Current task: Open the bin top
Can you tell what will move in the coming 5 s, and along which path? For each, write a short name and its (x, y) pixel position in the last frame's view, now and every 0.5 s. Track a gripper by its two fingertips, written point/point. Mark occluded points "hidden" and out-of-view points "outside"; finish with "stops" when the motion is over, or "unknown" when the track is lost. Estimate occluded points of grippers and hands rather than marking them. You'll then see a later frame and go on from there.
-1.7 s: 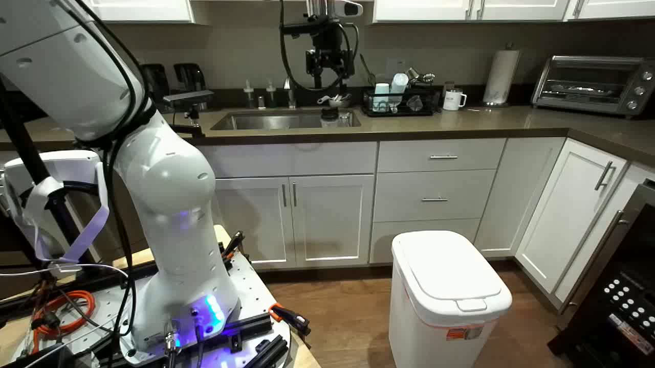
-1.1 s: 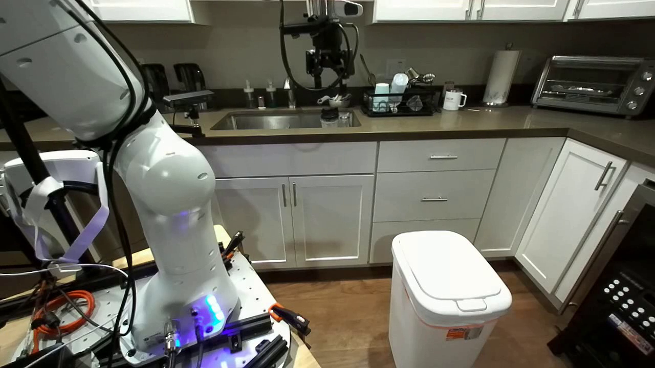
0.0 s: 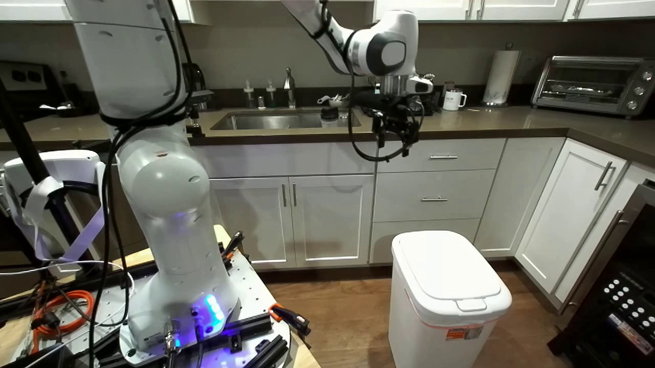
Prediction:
gripper: (405, 157)/(383, 149) (454, 190)/(431, 180) (497, 216)/(475, 207) (517, 223)/(498, 216) (502, 235)/(492, 226) (493, 265)/(484, 251) (494, 269)/(480, 252) (500, 278)/(481, 258) (489, 291)/(479, 277) (474, 290)/(470, 284) (467, 298)/(464, 293)

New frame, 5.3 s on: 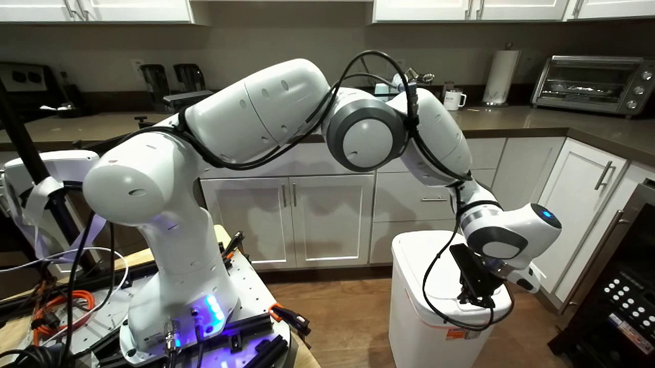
gripper: (462, 303)/(460, 299) (459, 297)/(458, 295) (472, 296)/(471, 294) (482, 300)/(481, 299) (486, 309)/(485, 308) (478, 321)/(477, 320) (479, 319)/(478, 319) (486, 313)/(485, 312) (482, 309)/(481, 308) (481, 313)/(481, 312) (476, 311)/(476, 311)

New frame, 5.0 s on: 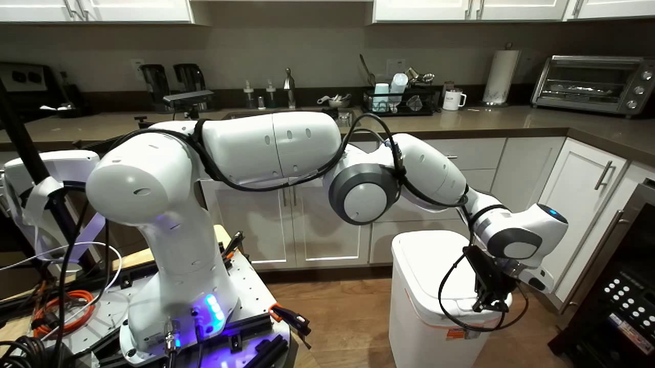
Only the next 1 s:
white bin lid: (449, 270) (449, 267) (439, 220)

